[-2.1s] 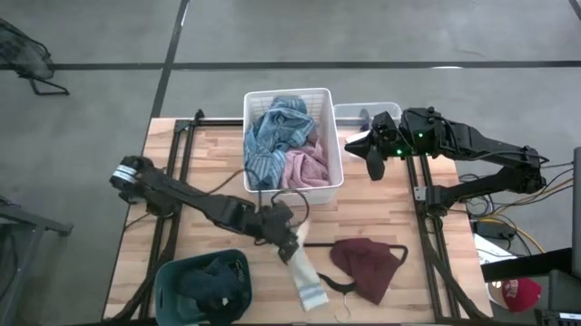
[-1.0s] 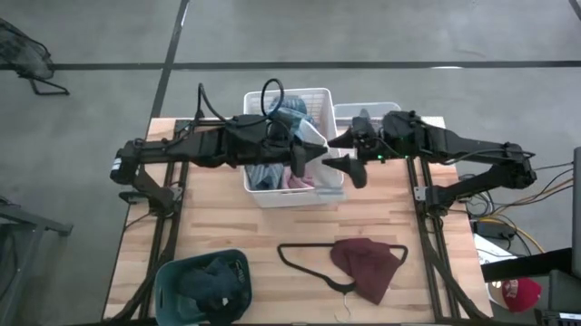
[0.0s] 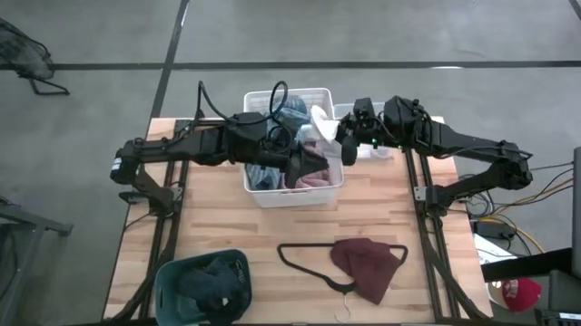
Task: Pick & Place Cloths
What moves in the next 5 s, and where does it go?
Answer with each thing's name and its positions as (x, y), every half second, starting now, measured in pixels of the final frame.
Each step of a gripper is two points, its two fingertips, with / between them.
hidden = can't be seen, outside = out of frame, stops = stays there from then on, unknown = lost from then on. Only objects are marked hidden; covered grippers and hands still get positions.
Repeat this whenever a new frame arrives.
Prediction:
white striped sock: (322, 128) (336, 120) (351, 112) (365, 104) (360, 130) (361, 136) stops
maroon beanie: (368, 267) (368, 267) (368, 267) (368, 267) (368, 267) (368, 267) (368, 267) (368, 268) (363, 269) (347, 244) (325, 223)
robot's left gripper: (325, 159)/(326, 163) (314, 161)/(315, 169) (313, 159)/(314, 167) (312, 160)/(314, 167) (311, 161)/(313, 169) (312, 161)/(315, 169) (314, 159)/(317, 167) (314, 159)/(317, 167) (314, 160)/(317, 167) (314, 164)/(318, 171) (318, 171)/(319, 179)
robot's right gripper: (319, 128)/(319, 128) (353, 98)/(354, 97) (366, 89)/(367, 89) (368, 102)/(372, 99) (362, 133)/(373, 126) (361, 167)/(368, 158) (364, 233)/(368, 223) (368, 252)/(372, 243) (364, 253)/(364, 253) (349, 233)/(349, 233) (333, 218)/(334, 218)

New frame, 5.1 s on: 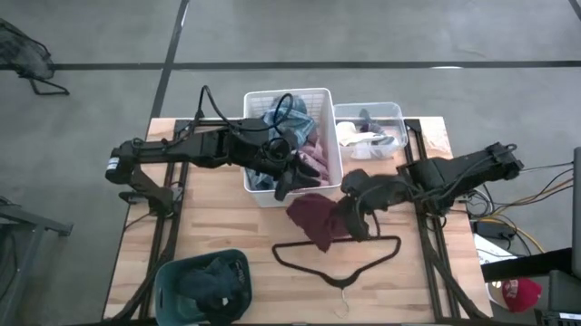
maroon beanie: (320, 219) (315, 205) (314, 204) (316, 199) (310, 197) (263, 215) (221, 249) (214, 268) (207, 288) (210, 286) (213, 281)
robot's left gripper: (318, 174)/(319, 182) (319, 187)/(319, 196) (317, 179)/(319, 188) (307, 179)/(308, 189) (307, 187)/(307, 188) (260, 196)/(260, 197) (205, 256)/(205, 257) (209, 290)/(209, 291) (205, 283)/(207, 289) (207, 289)/(208, 301) (241, 255)/(244, 264)
robot's right gripper: (331, 213)/(331, 212) (316, 186)/(316, 186) (313, 190)/(313, 190) (315, 188)/(315, 188) (313, 180)/(313, 178) (314, 167)/(319, 156) (314, 155)/(323, 142) (312, 154)/(322, 140) (313, 153)/(321, 141) stops

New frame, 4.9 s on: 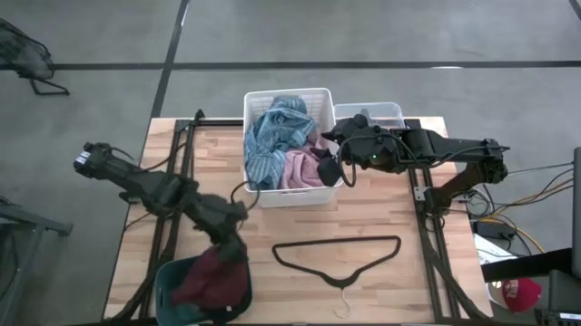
robot's left gripper: (244, 250)/(247, 261) (194, 292)/(198, 300) (191, 283)/(193, 289) (260, 208)/(260, 208) (232, 165)/(232, 166) (219, 159)/(219, 160) (223, 165)/(224, 166) (226, 176)/(226, 177) (223, 179)/(223, 180) (226, 183)/(226, 183) (226, 183)/(226, 184)
robot's right gripper: (311, 149)/(321, 136) (312, 148)/(318, 140) (306, 154)/(308, 150) (317, 147)/(317, 147) (352, 142)/(352, 142) (381, 135)/(381, 135) (378, 155)/(378, 155) (372, 171)/(372, 171) (369, 177)/(369, 177) stops

